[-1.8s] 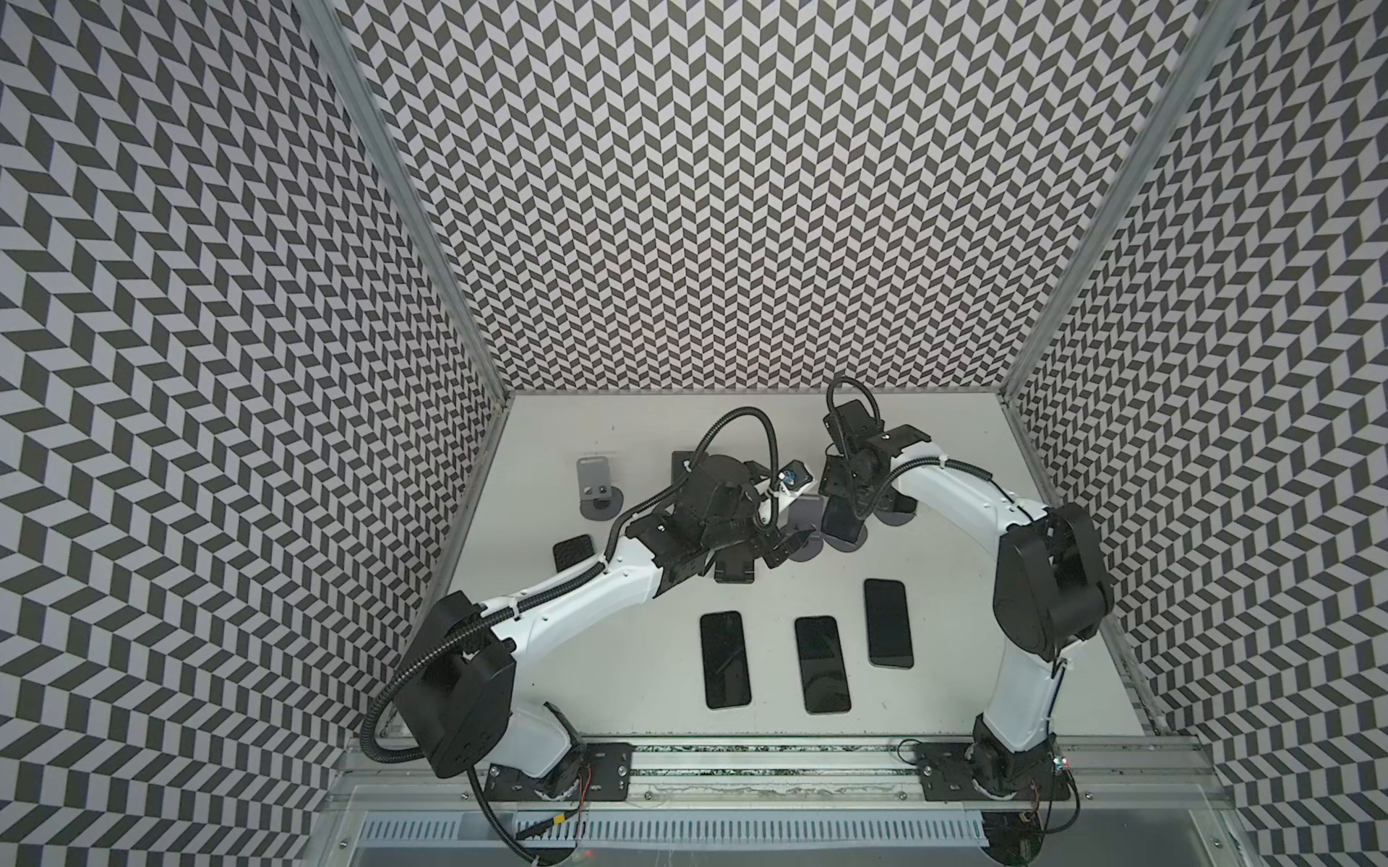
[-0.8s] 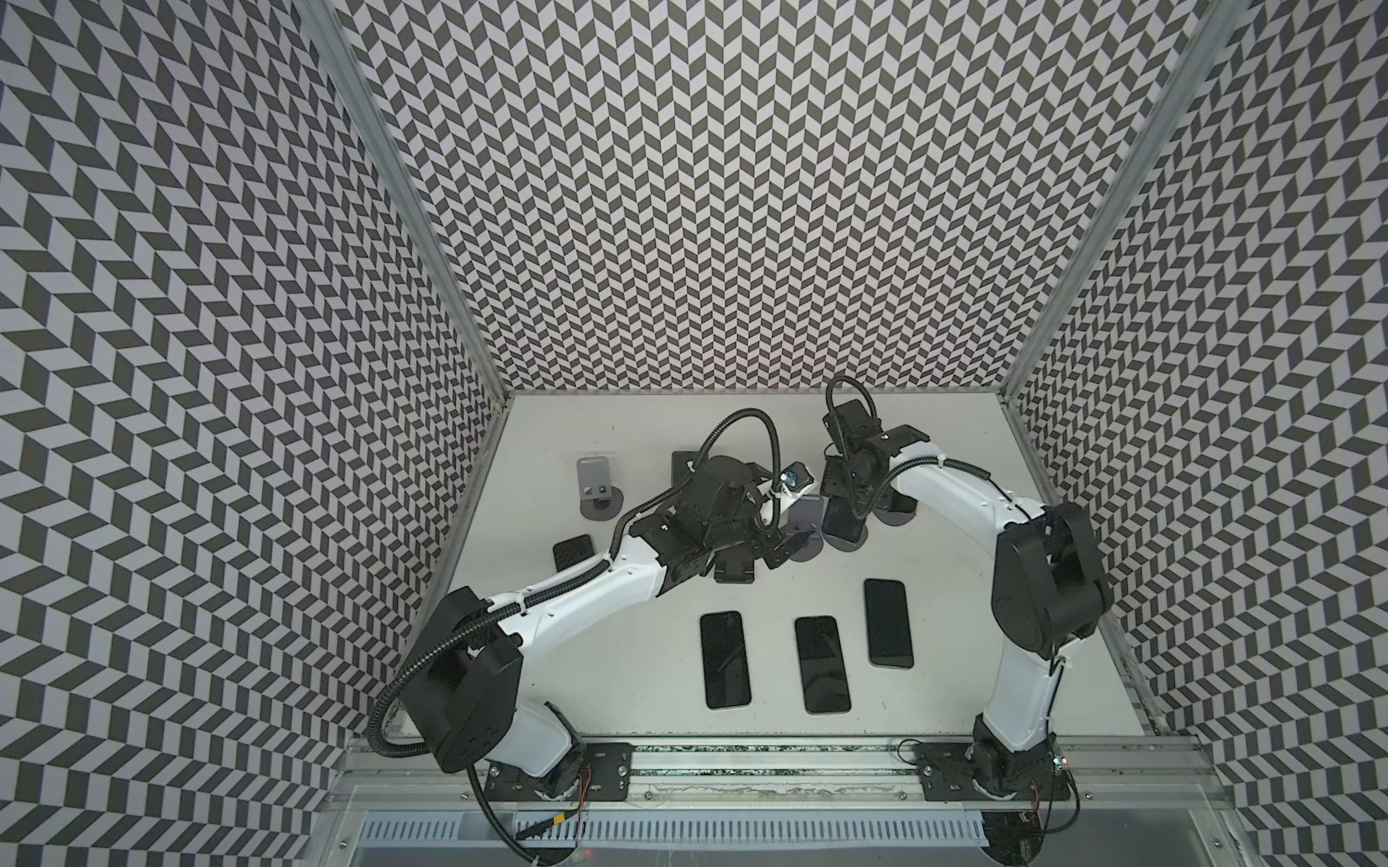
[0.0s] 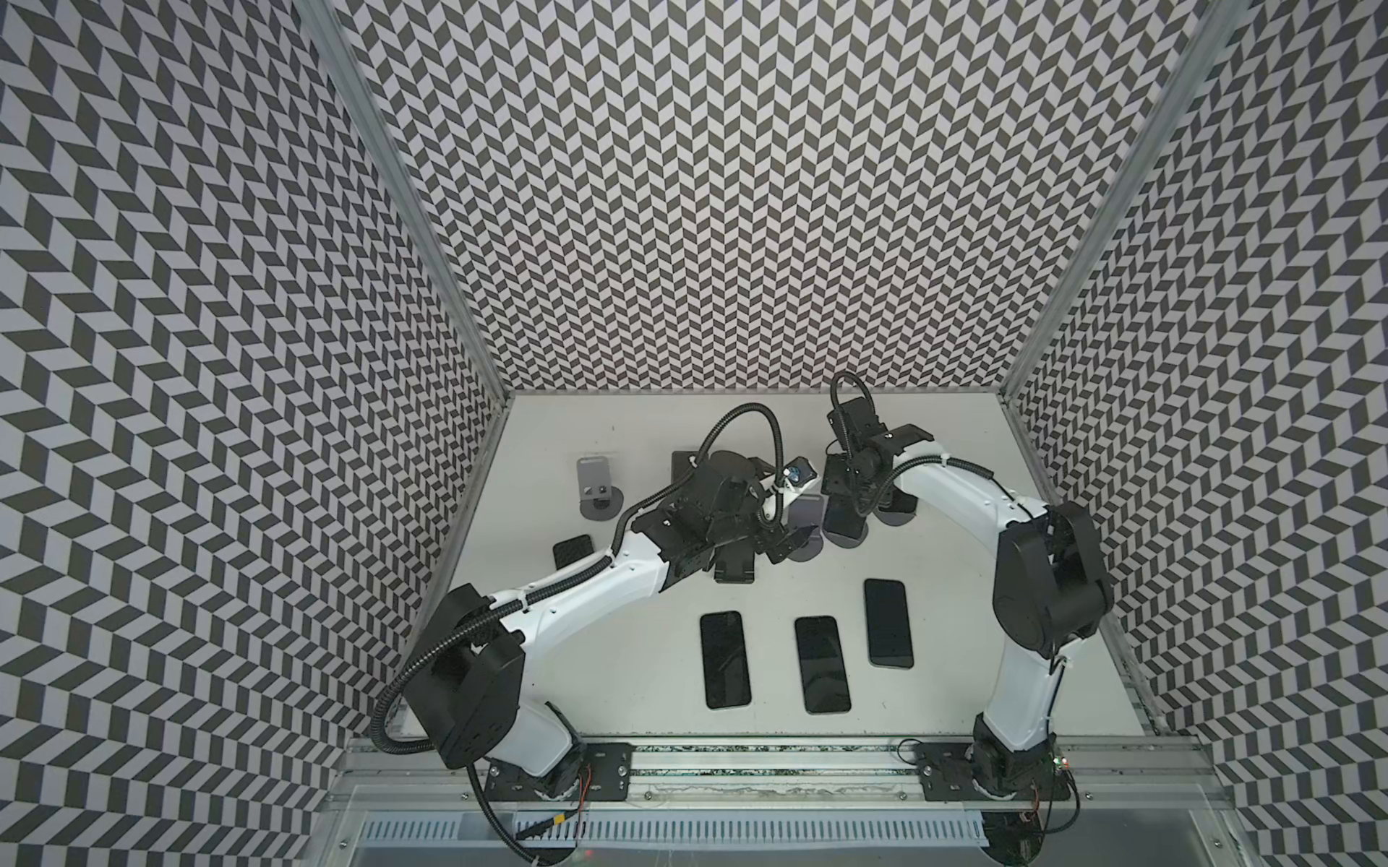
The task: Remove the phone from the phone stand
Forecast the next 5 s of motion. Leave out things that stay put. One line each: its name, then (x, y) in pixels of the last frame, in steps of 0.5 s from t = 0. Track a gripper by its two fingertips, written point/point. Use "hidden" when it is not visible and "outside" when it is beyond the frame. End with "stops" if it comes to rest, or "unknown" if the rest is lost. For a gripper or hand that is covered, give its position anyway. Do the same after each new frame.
black phone with purple edge: (848, 501) (850, 499) (852, 494) (857, 496) (859, 496) (857, 498) (857, 497) (865, 498) (881, 512) (899, 528) (913, 548)
left gripper: (813, 531)/(785, 527) (818, 525)/(789, 522) (820, 520)/(792, 518) (823, 516)/(795, 513) (825, 512)/(797, 510) (826, 512)/(798, 509) (830, 506)/(800, 506) (825, 514)/(795, 514) (824, 543)/(793, 542) (824, 576)/(792, 574) (827, 587)/(794, 585)
right gripper: (826, 490)/(870, 503) (831, 486)/(874, 499) (833, 483)/(876, 494) (836, 483)/(879, 494) (837, 485)/(882, 494) (836, 487)/(881, 496) (835, 484)/(879, 493) (844, 485)/(889, 494) (859, 498)/(906, 505) (875, 513)/(924, 520) (888, 533)/(939, 538)

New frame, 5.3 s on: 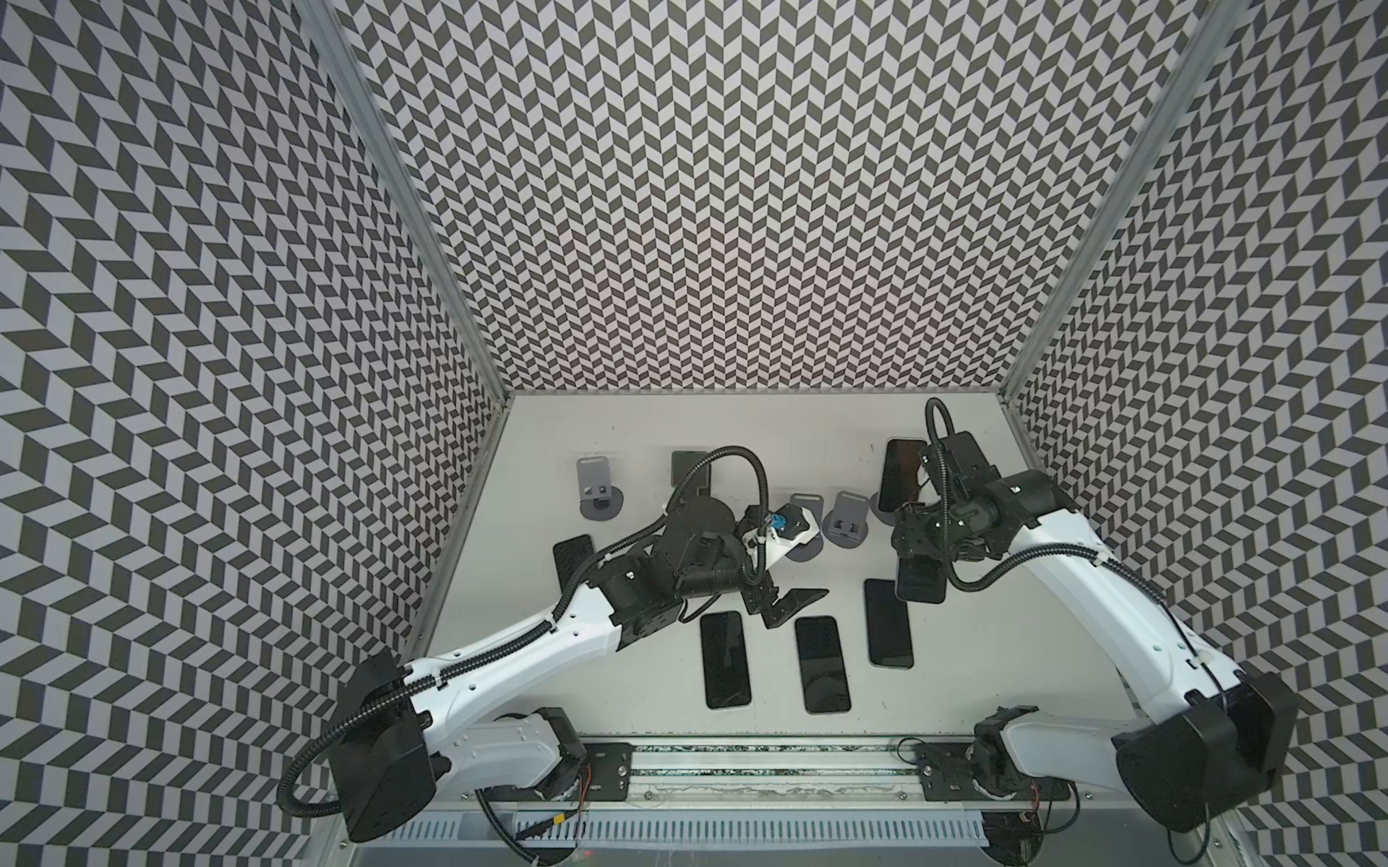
black phone with purple edge: (922, 561) (926, 570) (926, 575) (932, 573) (942, 568) (951, 564) stops
right gripper: (896, 546)/(948, 551) (900, 554)/(952, 558) (900, 557)/(952, 562) (907, 556)/(958, 562) (919, 551)/(968, 559) (929, 547)/(977, 557) (932, 550)/(979, 561) stops

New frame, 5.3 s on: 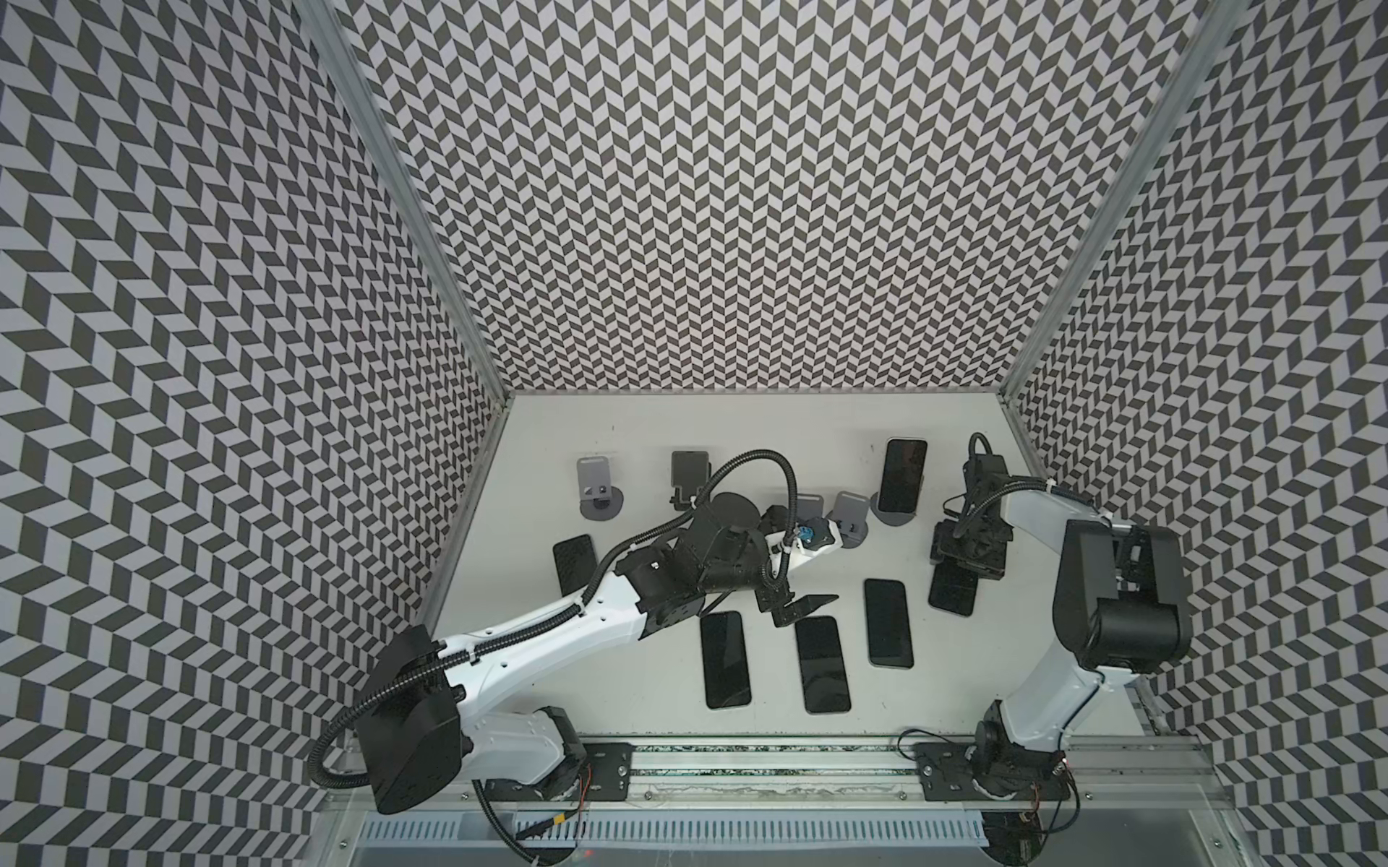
left gripper: (839, 596)/(807, 594) (837, 592)/(805, 592) (834, 594)/(801, 594) (832, 596)/(800, 594) (831, 596)/(798, 596) (831, 594)/(798, 594) (832, 594)/(799, 594) (833, 594)/(800, 594) (842, 579)/(809, 579) (849, 551)/(816, 551) (843, 513)/(811, 516)
right gripper: (933, 559)/(982, 570) (933, 559)/(982, 570) (933, 559)/(982, 570) (932, 559)/(982, 570) (930, 557)/(982, 570) (930, 557)/(983, 570) (928, 556)/(988, 572) (926, 555)/(993, 574) (933, 535)/(1002, 558) (935, 496)/(983, 515) (905, 476)/(942, 486)

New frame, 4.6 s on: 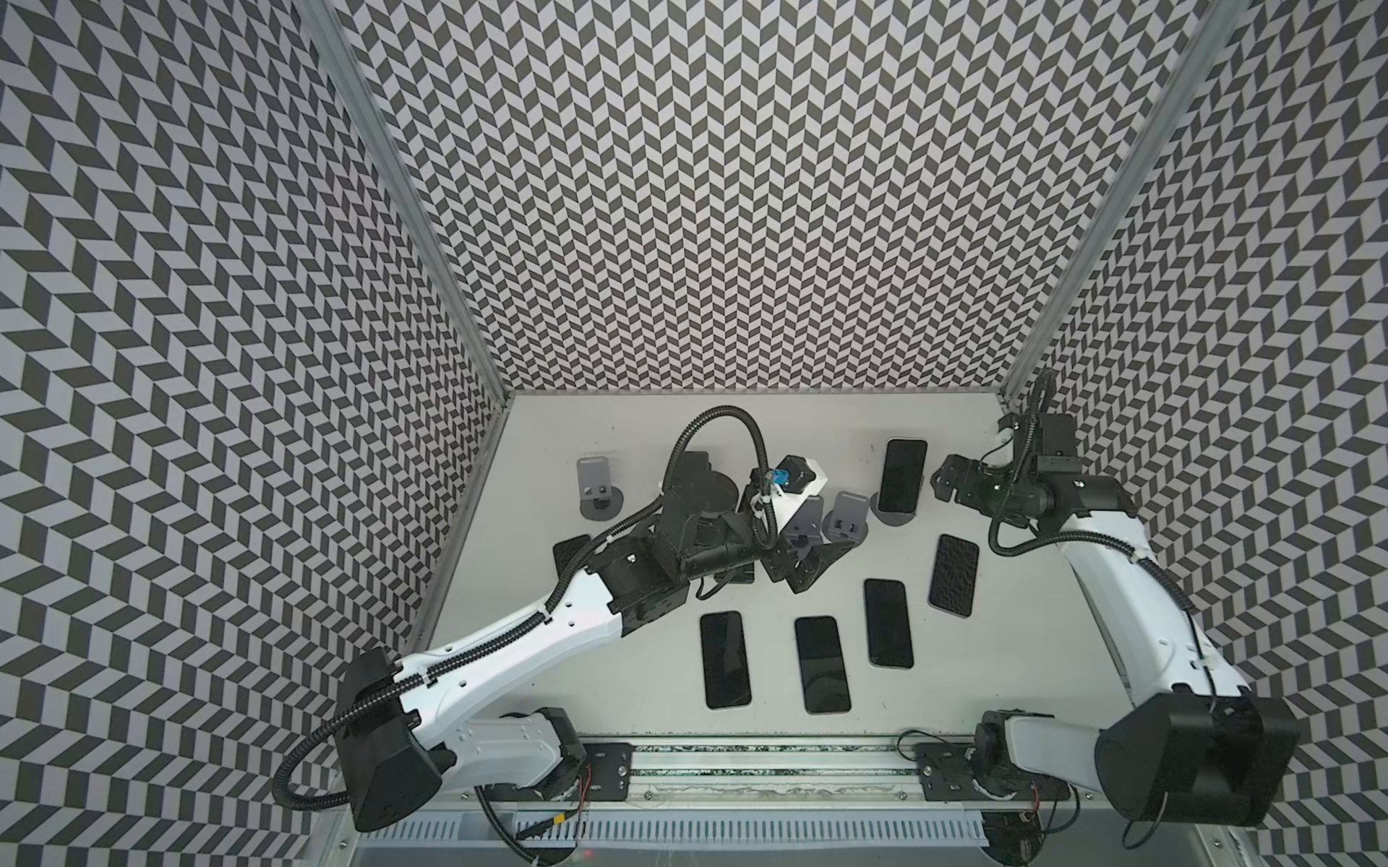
left gripper: (850, 544)/(818, 544) (841, 505)/(809, 509) (823, 485)/(794, 488) (805, 465)/(778, 466) (804, 458)/(781, 454) (820, 452)/(798, 443) (821, 456)/(797, 445) (827, 463)/(803, 447) (828, 466)/(804, 451) (822, 464)/(798, 448) (816, 456)/(788, 438)
right gripper: (935, 488)/(978, 505) (898, 473)/(933, 481) (893, 464)/(932, 474) (889, 456)/(931, 467) stops

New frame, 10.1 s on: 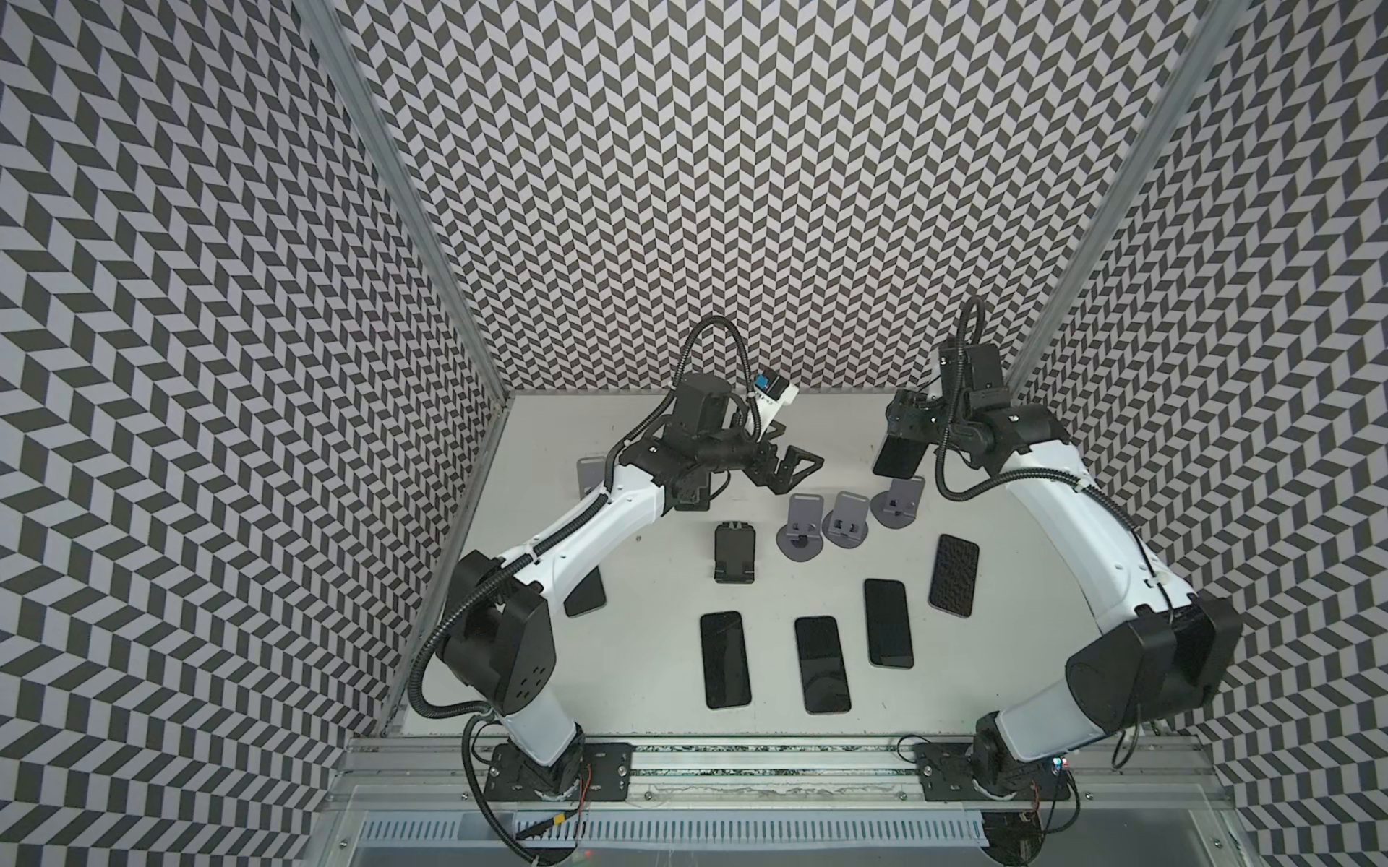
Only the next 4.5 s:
black phone: (902, 444) (879, 439) (867, 442) (854, 445) (845, 449) (840, 454) stops
left gripper: (824, 462)/(792, 447) (812, 472)/(782, 459) (809, 475)/(780, 463) (806, 477)/(778, 466) (805, 481)/(777, 469) (805, 484)/(780, 471) (803, 484)/(779, 471) (798, 479)/(774, 466) (790, 474)/(767, 461) (787, 470)/(763, 457)
right gripper: (887, 427)/(926, 436) (864, 422)/(903, 431) (851, 425)/(890, 433) (838, 428)/(877, 436) (828, 431)/(867, 440) (823, 436)/(862, 444) (818, 439)/(858, 447) stops

